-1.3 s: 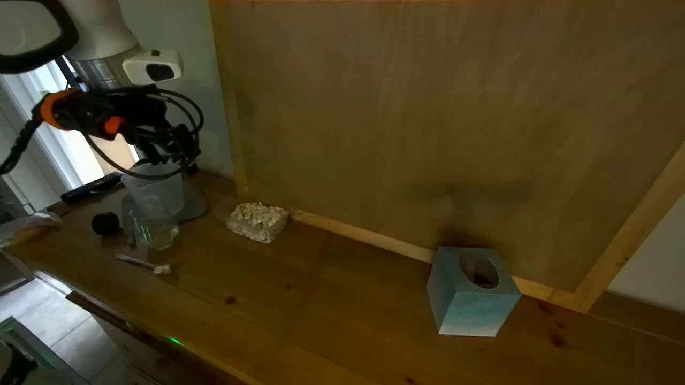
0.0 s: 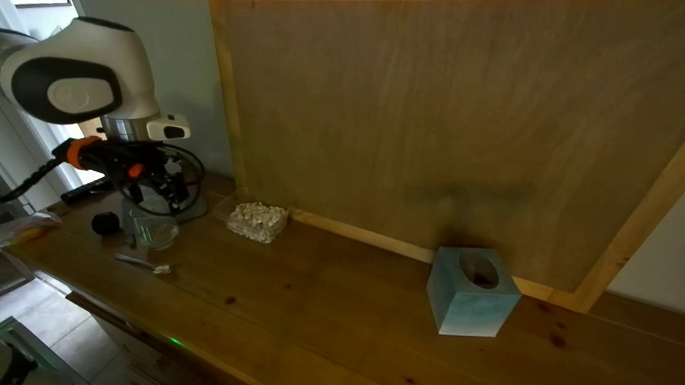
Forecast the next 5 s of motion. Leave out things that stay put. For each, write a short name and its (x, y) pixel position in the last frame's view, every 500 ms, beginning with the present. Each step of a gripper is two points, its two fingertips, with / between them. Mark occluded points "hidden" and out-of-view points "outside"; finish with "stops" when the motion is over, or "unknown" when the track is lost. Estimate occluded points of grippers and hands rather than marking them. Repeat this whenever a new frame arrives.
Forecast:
clear glass jar: (153, 227) (153, 227) (153, 227) (153, 227) (153, 227) (153, 227) (154, 225) (156, 221) (155, 207) (156, 202) (159, 210)
gripper: (176, 213)/(142, 203) (185, 218)/(153, 208) (185, 225)/(155, 216) (182, 226)/(161, 220) (179, 226)/(162, 221) (180, 226)/(161, 219) (171, 225)/(169, 224) (171, 226)/(170, 225) (175, 207)/(173, 206) (176, 198)/(174, 198) (175, 205)/(174, 205)

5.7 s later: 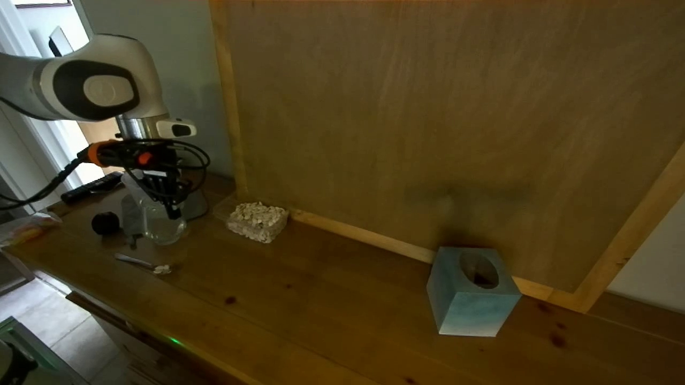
gripper: (178, 217)/(176, 217) (179, 220)/(178, 220) (184, 222)/(173, 220) (190, 216)/(166, 212) (186, 202)/(162, 194) (179, 197)/(158, 184) (180, 199)/(163, 184) (181, 200)/(172, 183) (177, 205)/(173, 187) (173, 207)/(172, 187) (177, 209)/(179, 188)

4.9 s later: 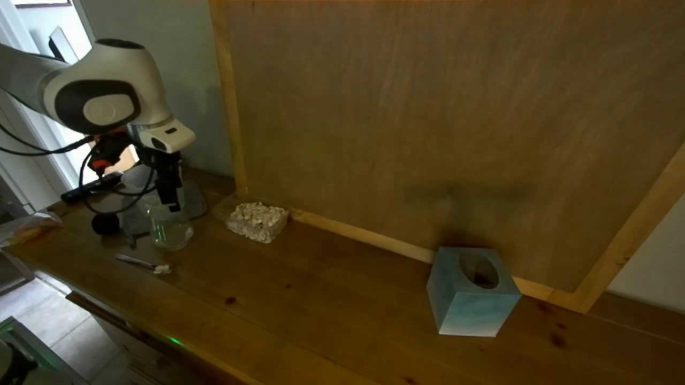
clear glass jar: (168, 227) (168, 227) (169, 226) (170, 226) (171, 226) (171, 226) (173, 229) (173, 225) (173, 208) (177, 183) (178, 157)
gripper: (177, 209)/(178, 188) (177, 211)/(179, 189) (174, 212)/(177, 198) (175, 208)/(175, 205) (173, 213)/(176, 200) (175, 211)/(176, 205) (175, 211)/(175, 210) (174, 211)/(174, 210) (169, 190)/(169, 189) (168, 166)/(168, 166) (167, 142)/(167, 142)

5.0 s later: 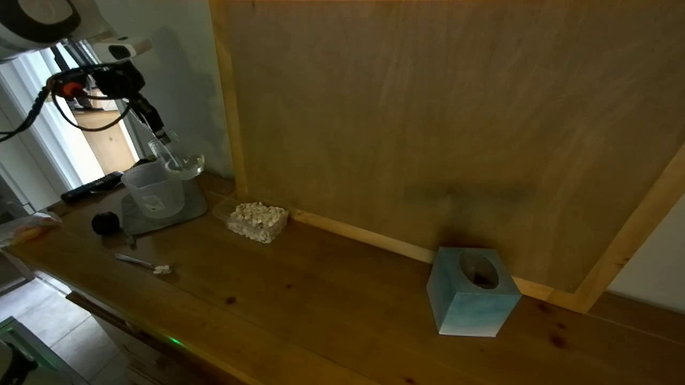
clear glass jar: (178, 157) (174, 144) (172, 145) (164, 144) (162, 134) (158, 127) (155, 128) (149, 132) (146, 130) (141, 131) (136, 132)
gripper: (167, 142)/(167, 142) (162, 131)/(161, 131) (161, 133)/(160, 133) (149, 134)/(148, 134) (145, 125)/(144, 125) (139, 119)/(138, 119) (138, 121)/(137, 121) (127, 123)/(126, 123) (126, 121)/(124, 121) (123, 121)/(121, 121) (119, 124)/(118, 123)

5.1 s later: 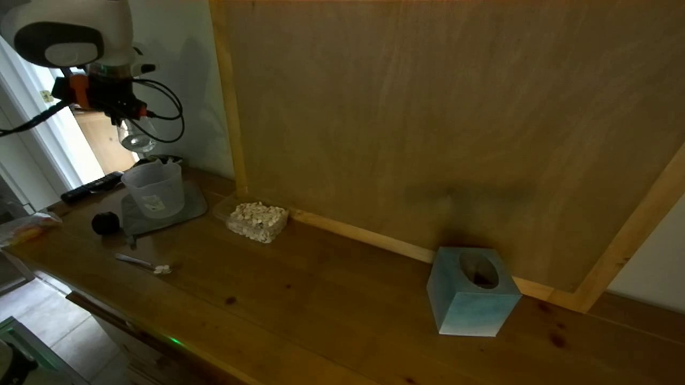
gripper: (119, 124)/(117, 124) (117, 126)/(115, 126) (118, 128)/(116, 128) (115, 121)/(113, 120) (116, 121)/(114, 121) (114, 117)/(112, 117) (110, 116)/(108, 115) (109, 113)/(107, 113) (107, 109)/(105, 108) stops

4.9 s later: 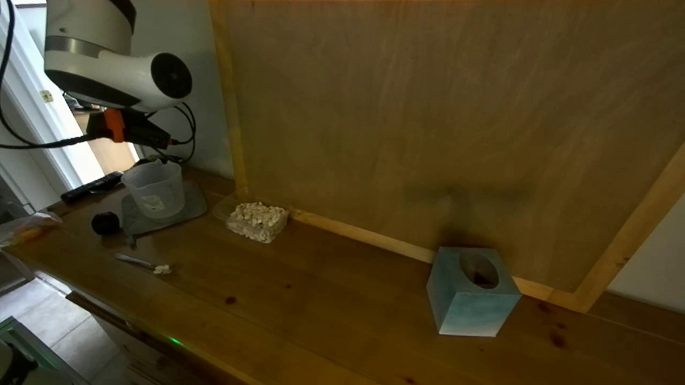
gripper: (107, 105)/(104, 105) (104, 103)/(101, 102) (101, 101)/(99, 101) (99, 97)/(97, 96) (100, 96)/(98, 95) (97, 94)/(95, 93) (97, 91)/(95, 90) (97, 89)/(94, 89) (95, 88)/(93, 87) stops

